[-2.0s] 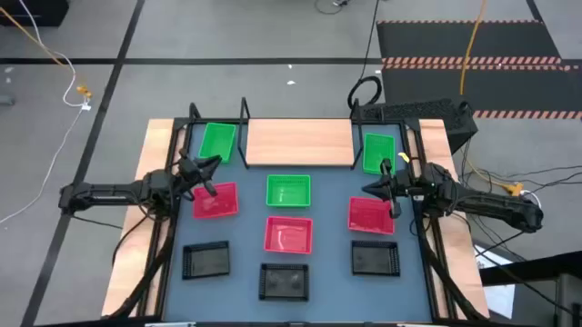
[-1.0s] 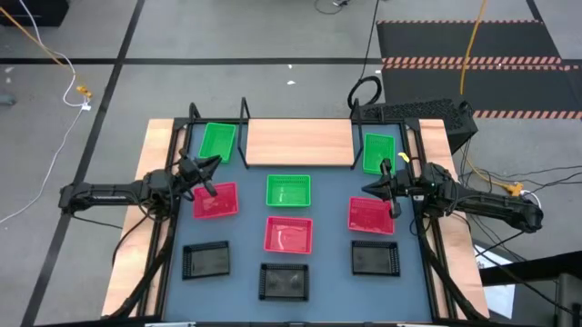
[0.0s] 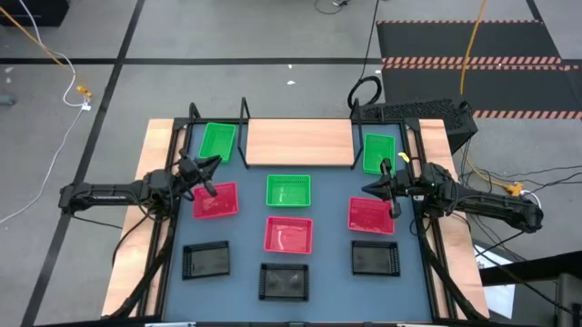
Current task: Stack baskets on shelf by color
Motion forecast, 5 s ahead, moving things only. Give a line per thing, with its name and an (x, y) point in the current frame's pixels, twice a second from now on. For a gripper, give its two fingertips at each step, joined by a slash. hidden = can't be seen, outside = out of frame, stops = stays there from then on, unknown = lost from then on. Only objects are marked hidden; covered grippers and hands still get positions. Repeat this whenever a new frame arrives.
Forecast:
robot's right gripper: (361, 191)/(361, 191) (361, 191)/(361, 191) (363, 188)/(363, 188) (362, 189)/(362, 189) (365, 164)/(366, 163) (361, 169)/(362, 162) (350, 164)/(352, 157) (349, 130)/(354, 122) (345, 151)/(349, 144) (370, 167)/(373, 161) (368, 171)/(371, 166)

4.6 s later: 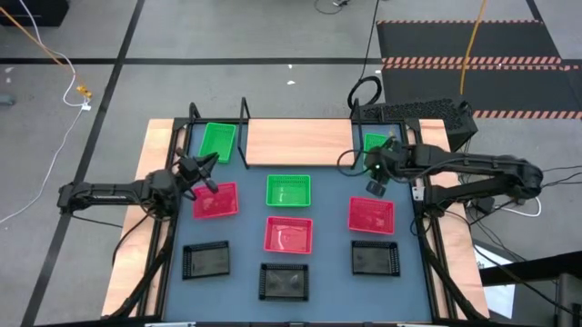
green plastic basket: (378, 153) (378, 153) (378, 153) (382, 147) (393, 133) (381, 89) (329, 96) (317, 122) (330, 133) (335, 136) (336, 137)
robot's right gripper: (371, 171)/(374, 165) (369, 171)/(372, 166) (369, 171)/(370, 165) (372, 166)/(373, 165) (380, 147)/(380, 147) (378, 100)/(378, 100) (309, 124)/(309, 124) (310, 140)/(310, 140) (326, 147)/(326, 147) (328, 155)/(329, 154) (327, 154)/(327, 150)

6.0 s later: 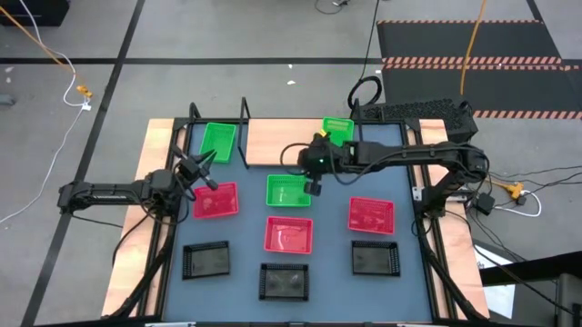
robot's left gripper: (215, 151)/(217, 153) (213, 149)/(215, 151) (214, 146)/(218, 150) (229, 149)/(236, 163) (232, 158)/(236, 171) (232, 159)/(236, 171) (242, 183)/(244, 196) (244, 179)/(247, 192) stops
robot's right gripper: (297, 168)/(298, 162) (288, 169)/(289, 163) (277, 170)/(280, 159) (274, 180)/(277, 169) (265, 194)/(268, 183) (266, 203)/(269, 191) (267, 203)/(270, 192) (247, 196)/(248, 185) (238, 196)/(240, 184) (241, 199)/(242, 187) (248, 204)/(247, 192)

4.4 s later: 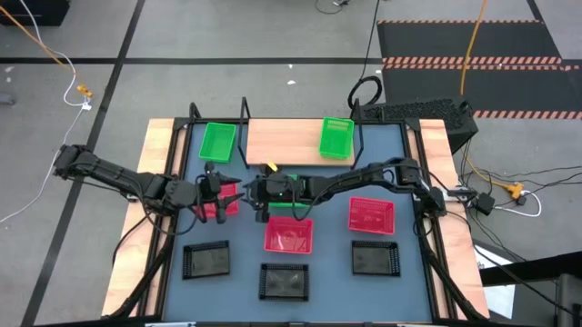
robot's left gripper: (242, 181)/(245, 193) (240, 180)/(243, 192) (236, 171)/(241, 182) (234, 153)/(241, 162) (227, 161)/(235, 169) (229, 155)/(236, 164) (235, 148)/(242, 158) (234, 151)/(241, 160) (231, 152)/(238, 161) (235, 145)/(241, 155) (232, 157)/(238, 167)
robot's right gripper: (241, 199)/(242, 187) (245, 202)/(245, 191) (251, 183)/(250, 173) (250, 172)/(249, 162) (242, 183)/(241, 174) (240, 174)/(240, 164) (243, 173)/(243, 163) (245, 184)/(245, 175) (251, 184)/(250, 175) (256, 176)/(257, 167) (246, 187)/(246, 177)

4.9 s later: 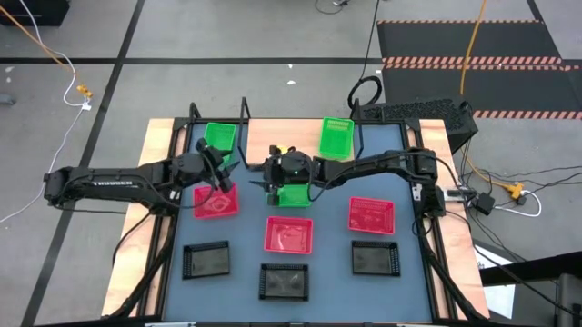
robot's left gripper: (233, 152)/(240, 162) (231, 170)/(236, 181) (225, 169)/(231, 179) (224, 180)/(229, 190) (224, 182)/(229, 193) (225, 178)/(229, 189) (225, 177)/(230, 188) (219, 166)/(225, 177) (219, 166)/(226, 176) (229, 173)/(235, 184) (239, 171)/(246, 181)
robot's right gripper: (248, 182)/(249, 172) (235, 196)/(235, 186) (243, 195)/(243, 186) (243, 198)/(241, 189) (238, 190)/(237, 181) (229, 196)/(228, 186) (237, 214)/(234, 205) (224, 201)/(221, 192) (249, 208)/(246, 200) (310, 220)/(306, 212) (341, 214)/(346, 208)

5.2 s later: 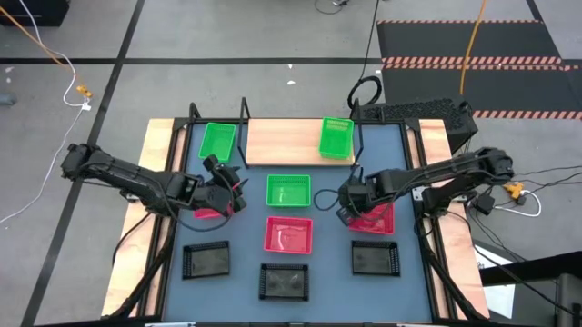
pink plastic basket: (371, 215) (375, 214) (368, 203) (353, 174) (325, 115) (284, 114) (299, 131) (306, 134) stops
robot's left gripper: (242, 167)/(248, 178) (240, 161)/(247, 171) (238, 165)/(245, 175) (235, 169)/(241, 179) (228, 169)/(235, 179) stops
robot's right gripper: (348, 212)/(354, 207) (347, 214)/(353, 210) (346, 210)/(347, 210) (342, 173)/(342, 173) (308, 133)/(308, 133) (278, 134)/(278, 134) (292, 148)/(292, 148) (298, 152)/(298, 152) (297, 153)/(297, 150) (294, 151)/(296, 143) (296, 189)/(295, 179)

